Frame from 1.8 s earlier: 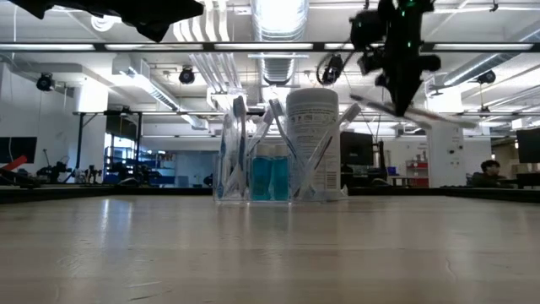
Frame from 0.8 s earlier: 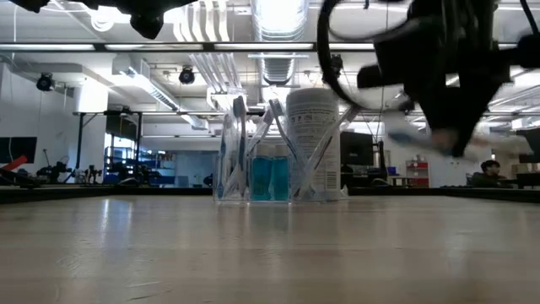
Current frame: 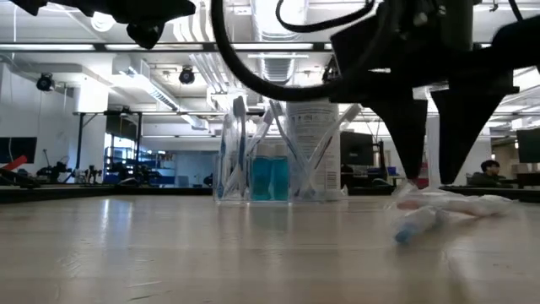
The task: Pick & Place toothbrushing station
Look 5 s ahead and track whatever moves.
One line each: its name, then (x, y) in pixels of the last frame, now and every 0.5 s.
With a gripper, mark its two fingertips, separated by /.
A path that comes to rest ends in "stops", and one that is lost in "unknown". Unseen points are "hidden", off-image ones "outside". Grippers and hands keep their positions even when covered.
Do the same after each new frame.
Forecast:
wrapped orange toothbrush: (456, 203) (456, 203) (456, 203) (456, 203) (456, 203) (456, 204) (454, 194) (447, 139) (440, 84) (435, 41) hidden
robot's left gripper: (190, 6)/(190, 6) (186, 2)/(186, 1) outside outside (367, 23)/(371, 16) (392, 136)/(414, 138) (389, 189)/(413, 194) (387, 216)/(400, 222) (380, 182)/(383, 183) (321, 16)/(322, 15) outside
robot's right gripper: (450, 183)/(420, 179) outside outside outside (454, 7)/(454, 7) (453, 10)/(452, 10) (446, 26)/(446, 26) (441, 28)/(441, 29) (441, 30)/(441, 30) (439, 20)/(438, 20) outside

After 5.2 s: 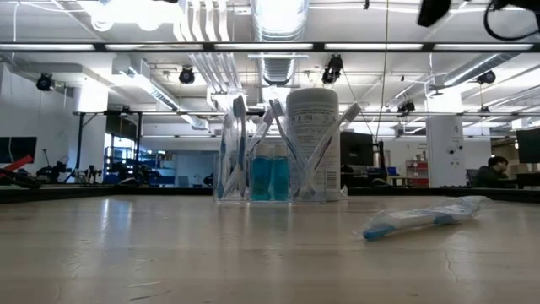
wrapped orange toothbrush: hidden hidden hidden hidden hidden hidden (270, 13) (294, 69) (303, 110) (305, 133) (309, 142)
wrapped blue and white toothbrush: (241, 147) (241, 147) (241, 147) (241, 147) (241, 147) (241, 147) (241, 147) (241, 147) (241, 147) (249, 145) (253, 144)
robot's right gripper: outside outside outside outside outside outside outside (282, 53)/(283, 54) (292, 98)/(292, 98) (292, 123)/(292, 123) (289, 119)/(293, 120)

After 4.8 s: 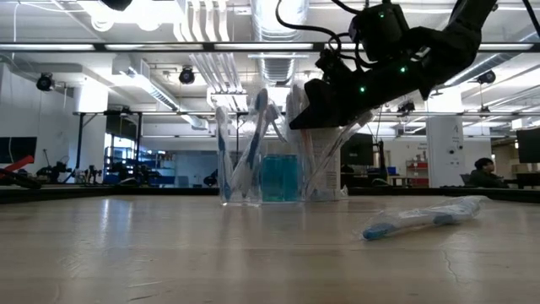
wrapped orange toothbrush: (306, 141) (312, 143) (312, 143) (312, 143) (312, 143) (312, 143) (310, 143) (313, 144) (317, 144) stops
wrapped blue and white toothbrush: (253, 144) (253, 144) (253, 144) (253, 144) (253, 144) (253, 144) (247, 144) (242, 145) (233, 145) stops
clear organizer with mouthwash bottles: (277, 178) (277, 178) (277, 178) (277, 178) (277, 178) (277, 178) (271, 179) (268, 179) stops
robot's left gripper: outside outside (169, 72)/(169, 72) (185, 122)/(185, 122) (191, 167)/(191, 167) (192, 185)/(193, 185) (196, 187)/(196, 187) (210, 185)/(210, 185) (206, 188)/(206, 188) stops
robot's right gripper: (290, 126)/(292, 126) (290, 89)/(297, 92) (346, 56)/(346, 56) (380, 140)/(380, 140) (369, 181)/(369, 181) (347, 176)/(347, 176) (331, 168)/(331, 168) (324, 168)/(324, 168) (321, 169)/(321, 169) (325, 176)/(325, 176) (330, 174)/(330, 174)

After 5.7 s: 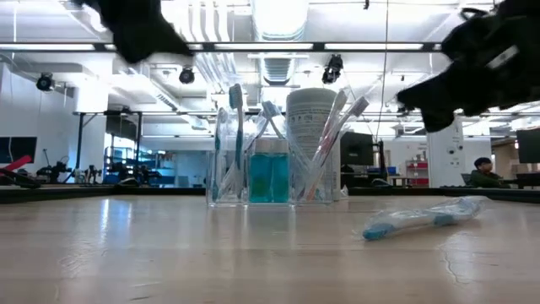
wrapped blue toothbrush: (424, 219) (424, 219) (424, 219) (423, 217) (421, 215) (330, 141) (239, 67) (171, 9) (190, 14) (200, 17) (200, 18)
robot's left gripper: (189, 57)/(189, 56) (266, 3)/(266, 2) (384, 135)/(393, 131) (379, 194)/(424, 190) (376, 221)/(399, 226) (357, 153)/(357, 152) outside outside outside outside (195, 5)/(195, 5)
robot's right gripper: (398, 97)/(397, 98) (413, 79)/(413, 79) (414, 78)/(414, 78) (416, 88)/(416, 88) (416, 90)/(416, 90) (416, 93)/(416, 93) (414, 88)/(414, 88) (359, 9)/(357, 12) outside outside outside

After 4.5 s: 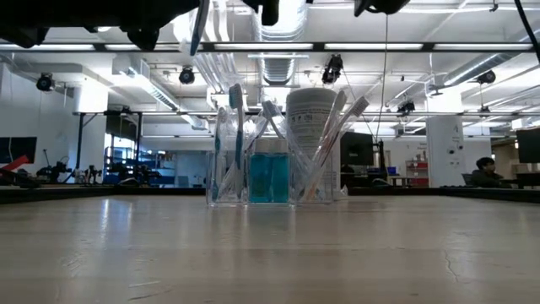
wrapped blue toothbrush: (201, 17) (200, 18) (227, 25) (232, 80) (232, 117) (232, 133) (230, 137) (224, 142) stops
robot's left gripper: outside (195, 5)/(195, 5) (188, 25)/(185, 19) outside outside outside outside outside (184, 76)/(176, 71) (224, 111)/(227, 116) (241, 113)/(245, 115)
robot's right gripper: outside outside outside (224, 55)/(224, 55) (221, 97)/(221, 97) (220, 107)/(221, 108) (219, 91)/(226, 98) (253, 22)/(254, 24) (358, 18)/(358, 18) (388, 63)/(388, 63) (384, 58)/(384, 58)

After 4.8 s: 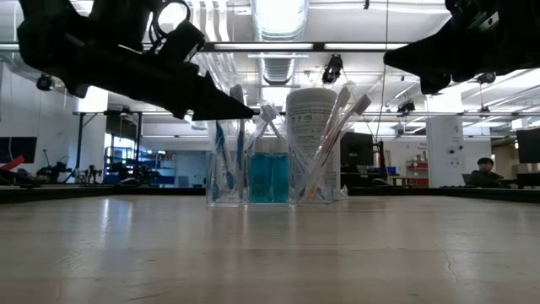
wrapped blue and white toothbrush: (240, 143) (240, 137) (237, 139) (233, 140) (229, 141) (233, 141) (216, 135) stops
robot's left gripper: (241, 111)/(247, 113) (244, 108)/(245, 107) (236, 91)/(237, 91) (233, 111)/(234, 110) (230, 114)/(233, 112) (225, 89)/(230, 80) (194, 47)/(193, 36) (183, 20)/(183, 19) (189, 79)/(190, 79) (215, 145)/(215, 145) (240, 172)/(241, 171)
robot's right gripper: (384, 58)/(384, 58) (384, 57)/(384, 57) (384, 56)/(384, 56) (383, 55)/(383, 55) (383, 55)/(383, 55) (383, 54)/(383, 54) (385, 56)/(385, 56) (375, 31)/(375, 31) outside (395, 43)/(395, 43) (394, 46)/(394, 46)

